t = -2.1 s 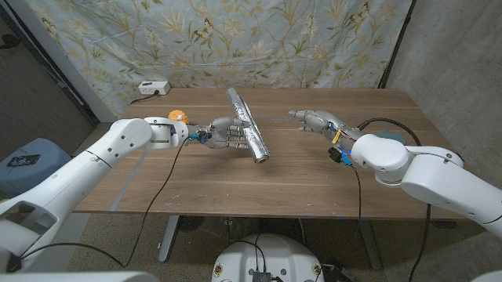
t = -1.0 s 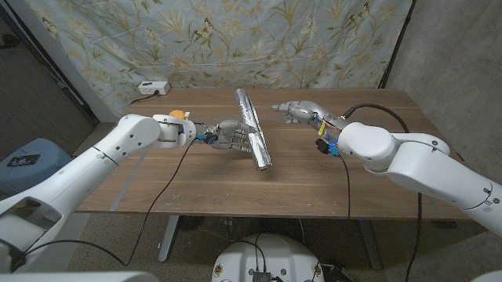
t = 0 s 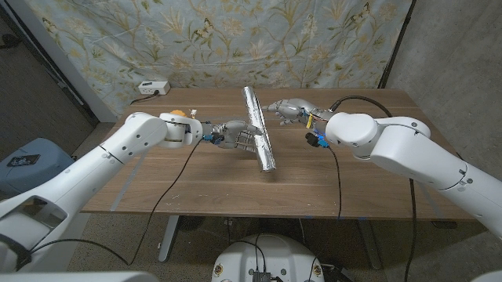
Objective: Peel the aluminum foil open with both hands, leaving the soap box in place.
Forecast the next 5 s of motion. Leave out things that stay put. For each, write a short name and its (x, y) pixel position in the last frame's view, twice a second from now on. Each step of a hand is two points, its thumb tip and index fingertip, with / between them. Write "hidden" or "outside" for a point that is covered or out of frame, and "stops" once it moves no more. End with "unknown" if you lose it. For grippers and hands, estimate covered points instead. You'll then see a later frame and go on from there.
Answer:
aluminum foil roll: (260, 128) (261, 128) (264, 128) (265, 128) stops
robot's left hand: (263, 137) (266, 137) (268, 138) (270, 137) (273, 136) (275, 140) (274, 142) (276, 140) (274, 140) stops
robot's right hand: (267, 105) (266, 105) (264, 107) (262, 109) (261, 109) (262, 119) (263, 120) (263, 120) stops

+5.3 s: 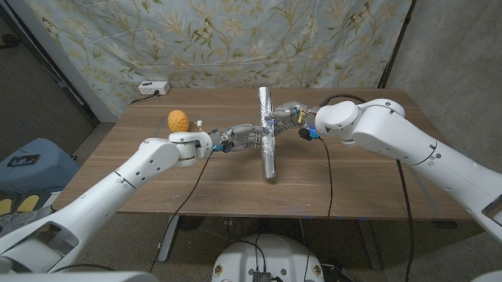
left robot hand: (268, 131)/(270, 136) (269, 130)/(270, 135) (270, 130)/(272, 135) (272, 130)/(274, 135) (273, 131)/(275, 134) (273, 132)/(275, 133) (270, 132)/(273, 134) (267, 132)/(271, 134) (265, 129)/(268, 131) (262, 126)/(265, 128) (261, 124)/(264, 126)
right robot hand: (266, 117)/(272, 123) (269, 117)/(274, 122) (272, 117)/(276, 122) (276, 118)/(280, 123) (282, 120)/(286, 123) (285, 121)/(289, 124) (285, 121)/(289, 123) (284, 121)/(289, 123) (281, 120)/(289, 121) (279, 118)/(289, 119) (285, 111)/(295, 116)

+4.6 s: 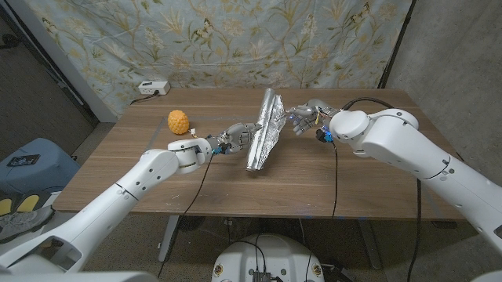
aluminum foil roll: (266, 129) (267, 126) (268, 124) (272, 124) (277, 126) (280, 127) (284, 126) (286, 124) (287, 124) (287, 126) (287, 128)
left robot hand: (261, 125)/(264, 128) (261, 123)/(264, 126) (262, 121)/(265, 125) (267, 121)/(269, 125) (271, 123)/(274, 127) (275, 124)/(277, 128) (278, 123)/(280, 128) (281, 122)/(283, 127) (283, 122)/(285, 127) stops
right robot hand: (278, 118)/(289, 118) (286, 110)/(296, 116) (292, 103)/(301, 113) (290, 101)/(299, 110) (287, 103)/(296, 111) (284, 105)/(294, 112) (283, 108)/(294, 112) (285, 110)/(294, 113) (289, 112)/(294, 114) (291, 116)/(294, 117) (292, 118)/(295, 118)

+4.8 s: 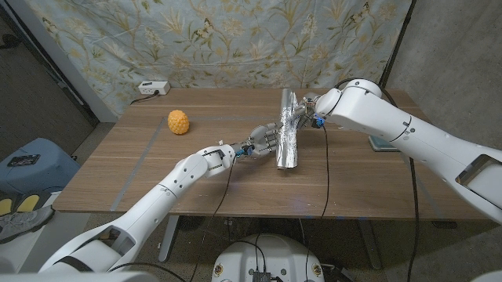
aluminum foil roll: (288, 128) (286, 130) (284, 131) (282, 133) (284, 135) (285, 136) (289, 137) (291, 138) (292, 137) stops
left robot hand: (283, 125)/(286, 129) (282, 125)/(285, 131) (281, 125)/(283, 132) (279, 125)/(282, 134) (277, 126)/(281, 135) (275, 127)/(281, 137) (273, 130)/(282, 139) stops
right robot hand: (291, 118)/(294, 118) (293, 116)/(296, 117) (295, 115)/(298, 116) (297, 113)/(300, 115) (298, 112)/(301, 114) (298, 111)/(301, 114) (300, 110)/(303, 112) (303, 110)/(306, 112) (306, 110)/(309, 112) (308, 109)/(312, 111) (311, 108)/(314, 110)

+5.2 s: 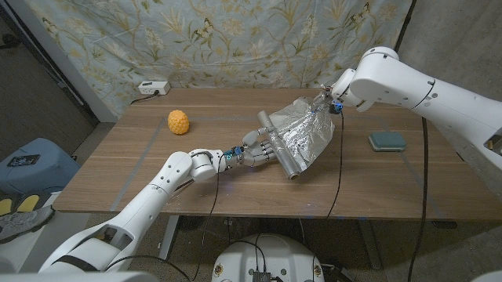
right robot hand: (312, 108)/(315, 110) (315, 107)/(318, 109) (318, 107)/(321, 108) (318, 106)/(322, 107) (321, 104)/(324, 106) (325, 103)/(328, 105) (328, 102)/(331, 103) (330, 101)/(333, 102) (331, 100)/(335, 101) (334, 98)/(337, 100) (338, 97)/(341, 98)

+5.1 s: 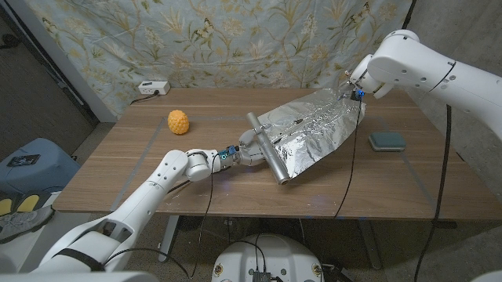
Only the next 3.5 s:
left robot hand: (271, 125)/(278, 136) (269, 123)/(276, 135) (267, 123)/(275, 135) (265, 124)/(274, 135) (263, 125)/(273, 136) stops
right robot hand: (339, 96)/(342, 98) (342, 95)/(345, 97) (345, 94)/(348, 96) (346, 93)/(350, 95) (348, 92)/(352, 94) stops

